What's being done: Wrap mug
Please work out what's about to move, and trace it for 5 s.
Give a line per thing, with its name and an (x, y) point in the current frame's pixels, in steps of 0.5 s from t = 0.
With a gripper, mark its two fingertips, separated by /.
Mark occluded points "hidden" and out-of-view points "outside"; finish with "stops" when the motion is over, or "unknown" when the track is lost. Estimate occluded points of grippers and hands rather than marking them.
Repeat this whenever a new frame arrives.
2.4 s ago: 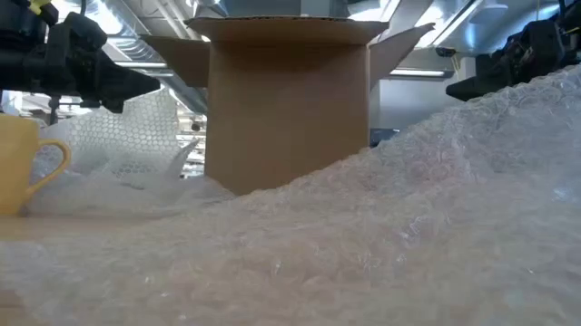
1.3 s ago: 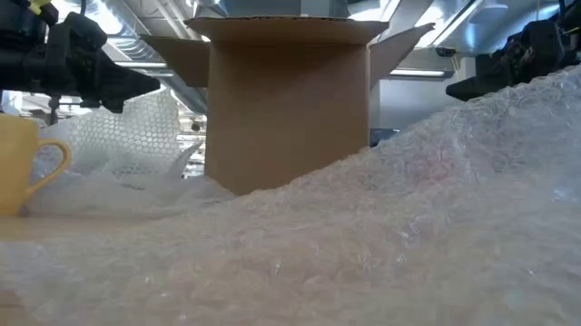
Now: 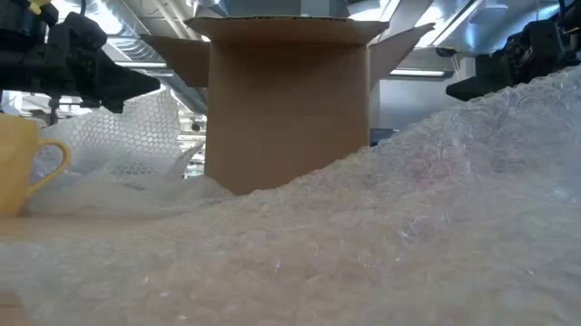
left gripper: (160, 86)/(159, 81) (160, 86)/(159, 81) (160, 86)/(159, 81) (160, 86)/(159, 81) (160, 86)/(159, 81) (160, 86)/(159, 81) (160, 86)/(159, 81) (160, 86)/(159, 81) (148, 59)/(148, 54) (135, 32)/(137, 28) (82, 63)/(86, 60)

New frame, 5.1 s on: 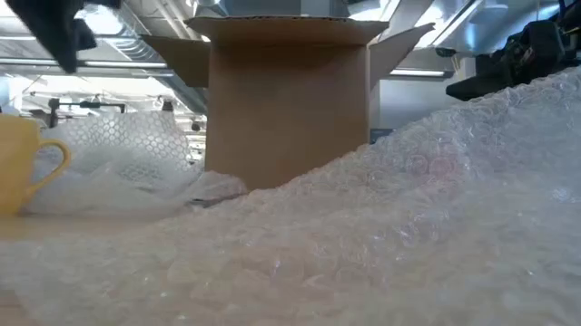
yellow mug: (15, 166) (15, 166) (15, 166) (15, 166) (15, 164) (19, 160) (29, 139) (43, 124) (59, 112) (75, 100) (54, 101)
left gripper: (70, 72)/(74, 69) (43, 94)/(60, 71) (20, 116)/(45, 86) (7, 147)/(23, 136) (9, 147)/(17, 143) (12, 142)/(18, 141) (23, 121)/(29, 121) (38, 102)/(45, 103) (54, 85)/(61, 87) (69, 69)/(77, 70) outside
right gripper: (446, 91)/(448, 87) (446, 91)/(448, 87) (446, 91)/(448, 87) (446, 91)/(448, 87) (446, 91)/(448, 87) (446, 91)/(448, 87) (446, 91)/(448, 87) (448, 93)/(450, 88) (451, 94)/(454, 90) (453, 96)/(457, 92) (467, 120)/(472, 116)

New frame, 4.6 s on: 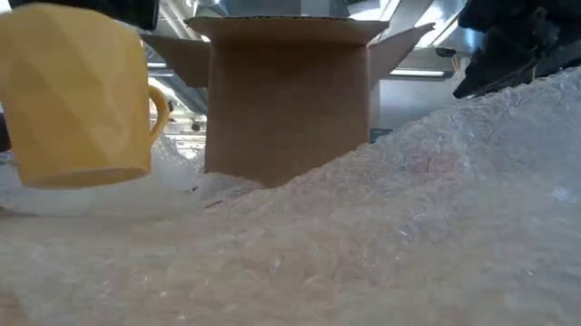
yellow mug: (78, 98) (48, 102) (18, 106) (7, 98) (25, 72) (43, 47) (42, 74) hidden (53, 150) (41, 144) (23, 134)
clear bubble wrap sheet: (350, 231) (346, 231) (343, 232) (338, 229) (331, 223) (325, 216) (321, 212) (305, 174) (279, 184) (271, 217) (276, 233)
left gripper: (73, 65)/(80, 67) outside outside outside outside outside (36, 45)/(44, 49) outside (60, 125)/(66, 125) outside outside
right gripper: (454, 96)/(458, 92) (471, 126)/(476, 122) (487, 156)/(494, 152) (466, 173)/(474, 170) (389, 172)/(396, 170) (311, 171)/(318, 170) (307, 183)/(314, 182) (378, 194)/(387, 191) (337, 185)/(346, 185) (287, 177)/(295, 180) (289, 174)/(298, 179)

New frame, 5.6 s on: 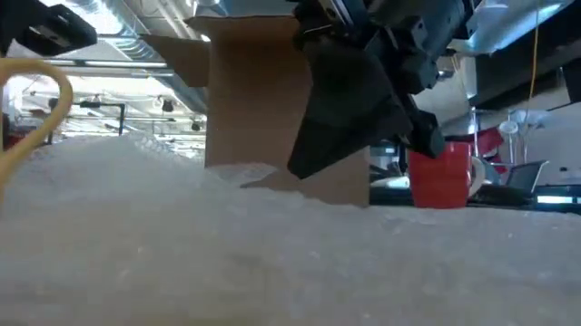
yellow mug: (0, 122) (87, 79) (117, 99) (132, 135) (131, 141) stops
left gripper: outside (102, 38)/(109, 40) (123, 68)/(130, 70) (151, 106)/(157, 108) (150, 106)/(166, 106) (137, 66)/(155, 63) (89, 47)/(105, 41) (54, 93)/(79, 82) (72, 98)/(91, 85) (76, 99)/(97, 84) (80, 100)/(103, 83)
right gripper: (290, 170)/(300, 177) (347, 154)/(357, 159) (378, 153)/(389, 157) (403, 156)/(414, 159) (401, 154)/(411, 158) (414, 130)/(433, 135) (443, 98)/(476, 105) outside outside outside (545, 136)/(577, 147)

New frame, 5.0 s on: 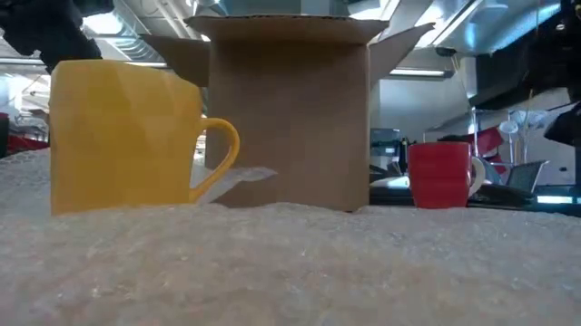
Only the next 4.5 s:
clear bubble wrap sheet: (290, 261) (298, 256) (306, 251) (313, 246) (315, 239) (316, 232) (316, 225) (308, 211) (306, 192) (314, 223)
left gripper: (80, 100)/(103, 83) (80, 98)/(105, 82) (80, 97)/(107, 81) (80, 96)/(109, 80) (79, 96)/(106, 81) (78, 96)/(104, 82) (77, 96)/(102, 83) (77, 96)/(102, 83) (74, 91)/(102, 77) (65, 77)/(105, 60)
right gripper: (545, 136)/(577, 147) (460, 112)/(502, 128) (376, 89)/(427, 109) (291, 65)/(352, 90) (371, 109)/(419, 124) (450, 152)/(486, 159) (485, 180)/(508, 180) (342, 139)/(352, 139) (223, 81)/(230, 84) (146, 68)/(151, 73)

